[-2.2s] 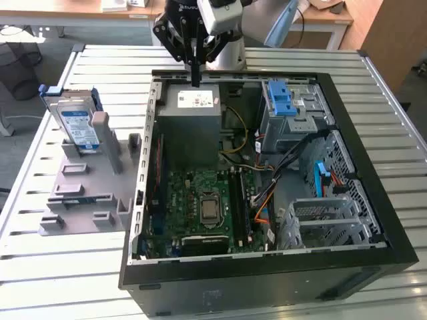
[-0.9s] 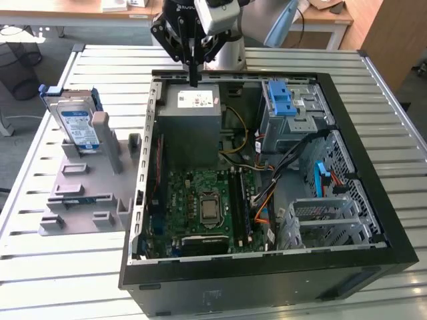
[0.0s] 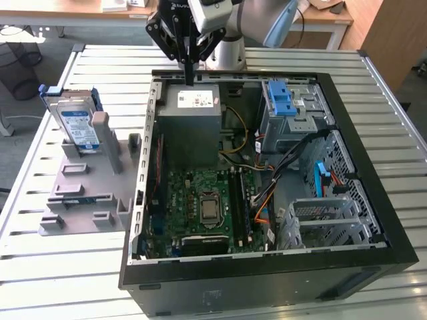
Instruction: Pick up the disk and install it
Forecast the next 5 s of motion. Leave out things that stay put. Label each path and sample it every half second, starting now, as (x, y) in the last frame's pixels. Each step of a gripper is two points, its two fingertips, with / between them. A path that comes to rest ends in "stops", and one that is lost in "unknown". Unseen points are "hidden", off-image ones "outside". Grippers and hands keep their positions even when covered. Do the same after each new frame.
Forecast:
black robot gripper: (187, 85)/(191, 85) (184, 84)/(188, 84) (181, 83)/(185, 83) (177, 83)/(181, 83) (173, 83)/(177, 83) (170, 83)/(174, 83) (167, 83)/(171, 83) (163, 83)/(167, 83) (159, 83)/(163, 83) (154, 82)/(158, 82) (149, 81)/(153, 81)

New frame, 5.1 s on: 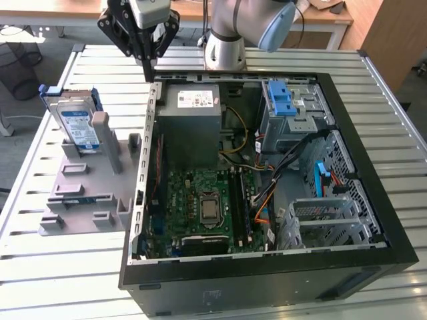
black robot gripper: (148, 81)/(152, 81) (145, 81)/(149, 81) (141, 81)/(145, 81) (138, 81)/(142, 81) (134, 81)/(138, 81) (130, 81)/(134, 81) (126, 82)/(130, 82) (122, 82)/(126, 82) (118, 82)/(122, 82) (114, 82)/(118, 82) (110, 81)/(114, 81)

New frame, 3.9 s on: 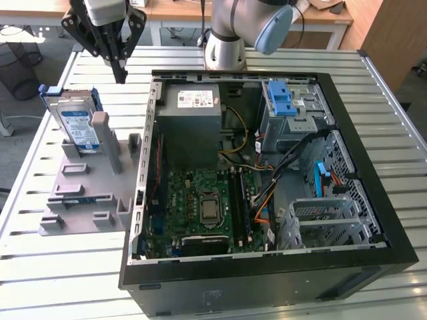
black robot gripper: (119, 83)/(123, 83) (115, 82)/(119, 82) (111, 81)/(115, 81) (106, 80)/(110, 80) (103, 80)/(107, 80) (99, 79)/(103, 79) (95, 79)/(99, 79) (91, 79)/(95, 79) (86, 79)/(90, 79) (81, 79)/(85, 79) (77, 79)/(81, 79)

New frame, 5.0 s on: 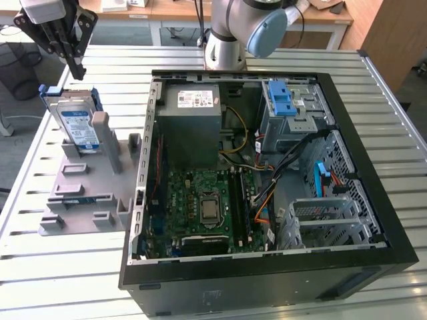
black robot gripper: (77, 79)/(81, 79) (74, 80)/(78, 80) (72, 80)/(76, 80) (70, 80)/(74, 80) (65, 80)/(69, 80) (59, 79)/(63, 79) (53, 78)/(57, 78) (48, 77)/(52, 77) (46, 77)/(50, 77) (44, 77)/(48, 77) (42, 77)/(46, 77)

